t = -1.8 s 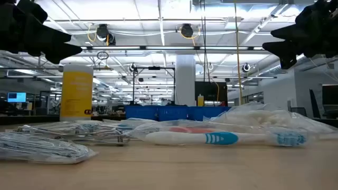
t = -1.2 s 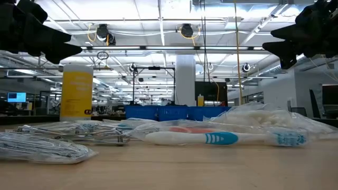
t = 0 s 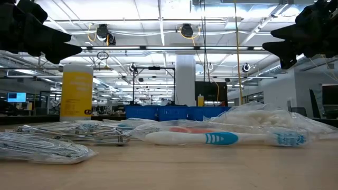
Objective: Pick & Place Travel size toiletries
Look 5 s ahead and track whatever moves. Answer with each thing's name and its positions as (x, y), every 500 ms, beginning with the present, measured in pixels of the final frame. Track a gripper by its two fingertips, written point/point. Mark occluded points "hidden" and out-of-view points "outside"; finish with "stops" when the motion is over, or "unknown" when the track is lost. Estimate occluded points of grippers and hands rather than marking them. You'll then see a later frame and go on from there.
clear bag of white cotton: (298, 125) (298, 125) (298, 125) (298, 125) (298, 125) (298, 125) (298, 125) (298, 125) (307, 127) stops
robot's right gripper: (270, 46)/(263, 55) (270, 46)/(263, 55) (270, 46)/(263, 55) (269, 40)/(262, 50) (269, 34)/(262, 45) (268, 33)/(262, 44) (269, 33)/(261, 45) (251, 74)/(246, 79) (249, 110)/(243, 110) (247, 109)/(244, 109) (233, 88)/(233, 88)

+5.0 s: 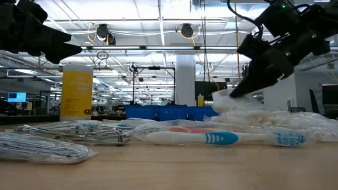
small bag of cotton balls: (236, 102) (232, 92) (229, 91) hidden hidden hidden hidden hidden hidden hidden hidden
clear bag of white cotton: (309, 127) (309, 127) (309, 127) (309, 127) (309, 127) (309, 127) (310, 127) (312, 126) (307, 119) (271, 91) (231, 63)
robot's right gripper: (233, 88)/(233, 88) (230, 68)/(230, 68) (237, 84)/(237, 84) (236, 92)/(238, 92) (225, 77)/(231, 78) (270, 54)/(260, 62) (316, 101)/(293, 100) (314, 101)/(300, 101) (294, 94)/(294, 94) (259, 70)/(259, 70) (226, 46)/(226, 46)

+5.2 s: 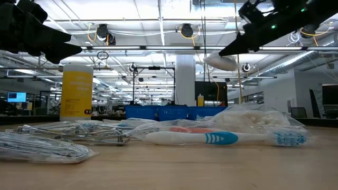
clear bag of white cotton: (221, 62) (223, 80) (227, 99) (233, 100) (234, 101) (235, 102) (234, 103) hidden hidden hidden hidden
robot's right gripper: (223, 53)/(223, 53) (225, 73)/(225, 73) (230, 91)/(230, 91) (235, 93)/(235, 93) (234, 93)/(235, 93) (230, 87)/(235, 86) (237, 93)/(241, 92) (237, 103)/(241, 102) (237, 105)/(240, 104) (218, 73)/(220, 74) (226, 41)/(222, 52)

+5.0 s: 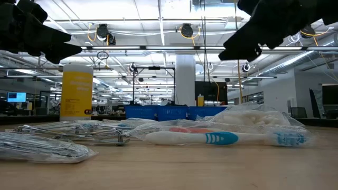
clear bag of cotton balls: (251, 119) (250, 120) (248, 112) (236, 79) (230, 54) (232, 65) (234, 89) (234, 97) (234, 103) (235, 105) (236, 108)
robot's right gripper: (226, 41)/(222, 52) (270, 90)/(254, 99) (261, 93)/(255, 95) (249, 55)/(249, 55) (231, 32)/(231, 32) (246, 68)/(246, 68) (238, 79)/(238, 79) (236, 91)/(236, 91) (235, 95)/(239, 93) (230, 77)/(234, 76) (232, 97)/(232, 97)

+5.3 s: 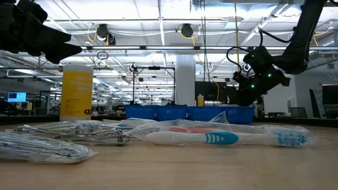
blue razor: hidden hidden hidden hidden hidden hidden hidden hidden (188, 90) (181, 77) (202, 87)
robot's right gripper: (235, 108)/(235, 108) (233, 106)/(233, 106) (223, 91)/(226, 91) (210, 70)/(208, 74) (220, 98)/(219, 100) (217, 121)/(215, 120) (222, 124)/(221, 124) (220, 122)/(220, 122) (211, 87)/(210, 87) (199, 77)/(200, 78) (212, 87)/(213, 87)

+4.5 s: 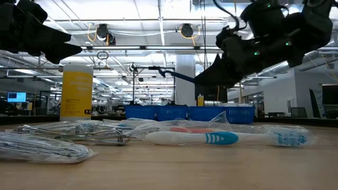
blue razor: (181, 77) (202, 87) hidden hidden hidden hidden hidden hidden hidden hidden hidden
wrapped red toothbrush: (182, 129) (182, 129) (182, 129) (182, 129) (182, 129) (182, 129) (195, 129) (207, 128) (218, 128) stops
robot's right gripper: (199, 77)/(200, 78) (212, 87)/(213, 87) (216, 89)/(217, 89) (214, 88)/(219, 89) (193, 69)/(196, 73) (196, 77)/(199, 84) (191, 113)/(196, 118) (214, 111)/(216, 114) (227, 97)/(229, 99) (233, 108)/(235, 109) (251, 124)/(250, 124)

